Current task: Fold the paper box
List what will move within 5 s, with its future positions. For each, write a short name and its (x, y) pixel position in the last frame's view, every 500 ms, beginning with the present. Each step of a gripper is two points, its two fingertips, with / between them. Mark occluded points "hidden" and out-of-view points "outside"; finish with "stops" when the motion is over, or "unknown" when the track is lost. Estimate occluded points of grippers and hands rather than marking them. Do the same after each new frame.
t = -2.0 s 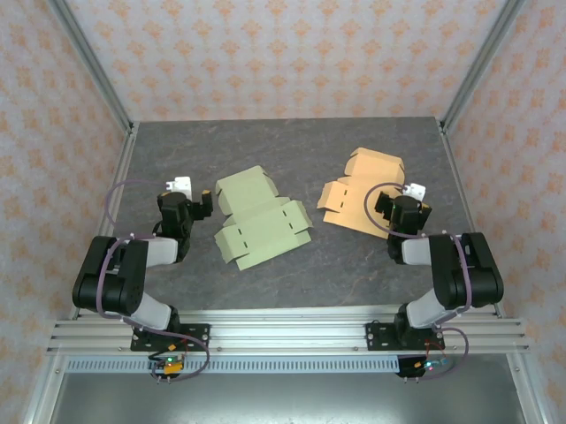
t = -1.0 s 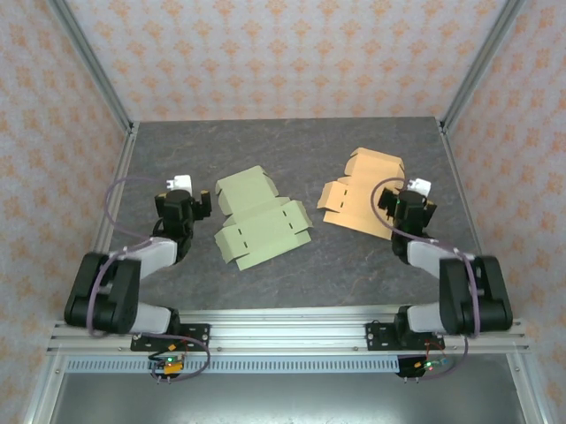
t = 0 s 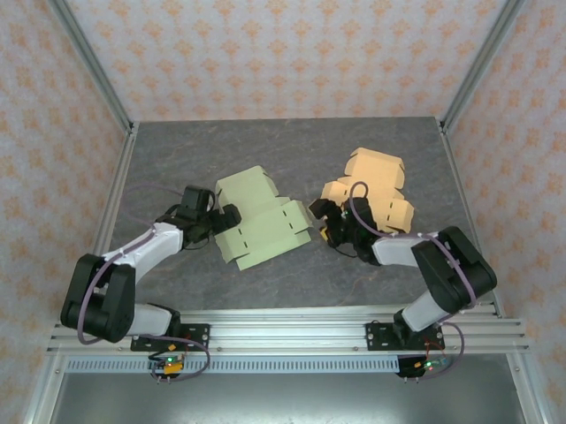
green paper box blank: (261, 219) (261, 219) (259, 220) (256, 217) (251, 214) (252, 210) (268, 204) (283, 199) (287, 198) (282, 198) (278, 205)
robot's left gripper: (209, 229)/(235, 217) (210, 229)/(236, 217) (213, 230)/(238, 218) (213, 231)/(238, 218) (213, 231)/(238, 218) (208, 217)/(234, 204) (180, 185)/(204, 167) (192, 213)/(213, 193) (225, 228)/(246, 216) (223, 218)/(246, 207) (196, 186)/(225, 175)
robot's right gripper: (310, 208)/(320, 228) (307, 203)/(312, 224) (302, 205)/(306, 225) (307, 205)/(312, 229) (301, 211)/(303, 220) (297, 199)/(297, 200) (285, 147)/(287, 146) (261, 224)/(279, 210) (320, 192)/(341, 194) (318, 199)/(320, 199) (296, 184)/(300, 175)

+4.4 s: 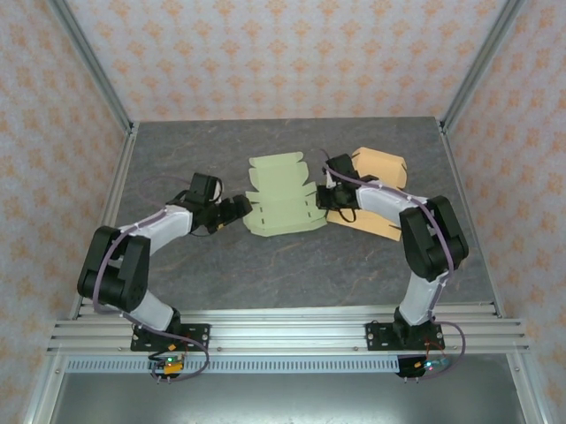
green paper box blank: (283, 197) (278, 204) (273, 211) (269, 218) (272, 206) (291, 212) (305, 227) stops
robot's left gripper: (226, 221)/(248, 209) (197, 185)/(226, 174) (205, 201)/(232, 189) (213, 214)/(239, 202) (210, 207)/(237, 196) (216, 181)/(242, 175) (220, 196)/(244, 190) (229, 204)/(250, 198) (245, 199)/(264, 196) (262, 202)/(263, 202) (259, 200)/(259, 200)
robot's right gripper: (320, 201)/(323, 201) (301, 187)/(304, 183) (304, 172)/(319, 167) (311, 220)/(321, 225) (304, 214)/(304, 214) (309, 176)/(309, 176) (307, 188)/(307, 187) (296, 185)/(298, 177) (306, 166)/(324, 155) (302, 166)/(315, 184) (286, 181)/(293, 202)

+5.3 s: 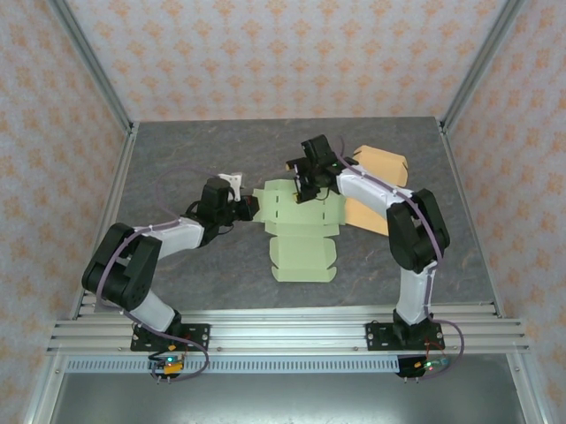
green paper box blank: (302, 227) (303, 221) (305, 218) (304, 214) (298, 205) (295, 198) (293, 192) (293, 192) (293, 192) (289, 190) (288, 189)
robot's left gripper: (258, 202)/(258, 202) (251, 198)/(256, 198) (234, 199)/(250, 197) (243, 208)/(260, 208) (246, 206)/(262, 207) (233, 203)/(249, 204) (226, 191)/(248, 191) (239, 193)/(257, 194) (245, 195)/(260, 196) (250, 206)/(264, 207) (263, 205)/(272, 207)
robot's right gripper: (289, 172)/(294, 194) (292, 180)/(293, 182) (290, 183)/(290, 183) (283, 177)/(283, 177) (281, 173)/(282, 173) (275, 165)/(275, 165) (274, 172)/(274, 173) (274, 173)/(274, 173) (273, 174)/(273, 174) (270, 171)/(270, 171) (270, 170)/(270, 170)

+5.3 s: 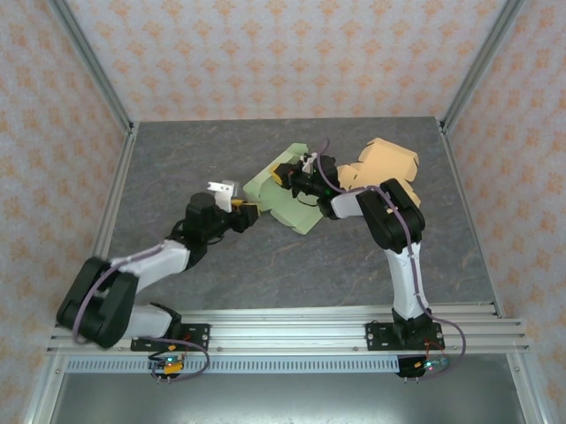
green paper box blank: (287, 189) (289, 190) (291, 192) (294, 193) (294, 196) (294, 200) (292, 205) (290, 209) (291, 212) (289, 220) (289, 223)
robot's left gripper: (247, 203)/(258, 206) (228, 208)/(245, 209) (252, 204)/(263, 206) (258, 200)/(268, 202) (260, 199)/(269, 201) (263, 196)/(267, 196) (263, 195)/(264, 195) (262, 196)/(264, 196) (267, 197)/(270, 198) (273, 199)/(275, 200) (272, 200)/(275, 201)
robot's right gripper: (270, 171)/(270, 171) (268, 173)/(268, 173) (271, 177)/(271, 177) (273, 177)/(273, 177) (275, 178)/(275, 179) (280, 179)/(280, 180) (281, 195)/(282, 203) (306, 182)/(313, 188) (303, 168)/(320, 170) (298, 187)/(311, 186) (293, 194)/(305, 195)

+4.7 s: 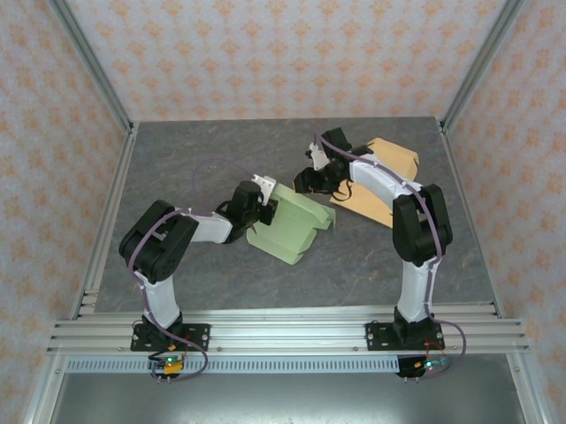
green paper box blank: (288, 223) (289, 223) (290, 224) (290, 224) (291, 224) (289, 224) (288, 226) (287, 227) (288, 232) (293, 240) (294, 241)
robot's left gripper: (273, 200)/(275, 201) (273, 200)/(275, 201) (273, 201)/(276, 203) (275, 202)/(280, 205) (276, 199)/(281, 201) (262, 188)/(273, 193) (259, 167)/(287, 167) (272, 181)/(287, 181) (262, 201)/(275, 199) (247, 190)/(264, 186) (228, 204)/(248, 199)
robot's right gripper: (296, 191)/(308, 191) (290, 196)/(304, 197) (287, 194)/(301, 197) (291, 195)/(304, 199) (290, 194)/(304, 198) (285, 190)/(298, 194) (314, 178)/(331, 179) (331, 205)/(351, 203) (338, 220)/(356, 209) (331, 204)/(349, 197) (315, 208)/(329, 200)

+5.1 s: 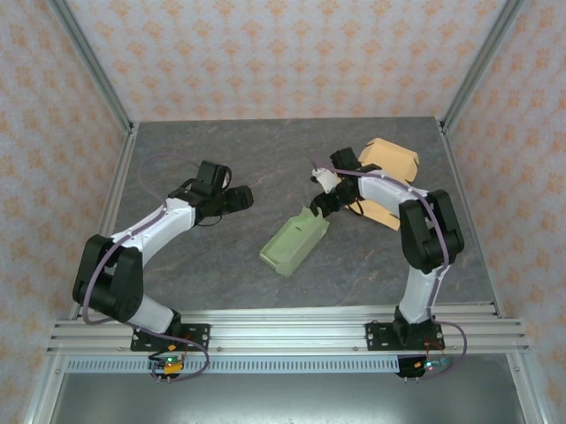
green paper box blank: (294, 241) (279, 260) (276, 263) (276, 263) (275, 264) (275, 264) (274, 255) (271, 227) (266, 219) (259, 221) (267, 221)
robot's left gripper: (225, 204)/(247, 198) (220, 206)/(245, 198) (214, 205)/(239, 195) (212, 206)/(237, 196) (211, 205)/(237, 195) (208, 208)/(233, 198) (209, 209)/(235, 199) (214, 210)/(240, 198) (220, 208)/(245, 195) (222, 195)/(248, 188) (227, 186)/(255, 196)
robot's right gripper: (315, 212)/(328, 203) (311, 219)/(321, 211) (298, 215)/(308, 207) (299, 233)/(308, 226) (299, 224)/(301, 222) (289, 233)/(298, 225) (300, 228)/(300, 228) (302, 195)/(302, 195) (301, 188)/(301, 187) (298, 193)/(298, 193) (300, 188)/(300, 188)

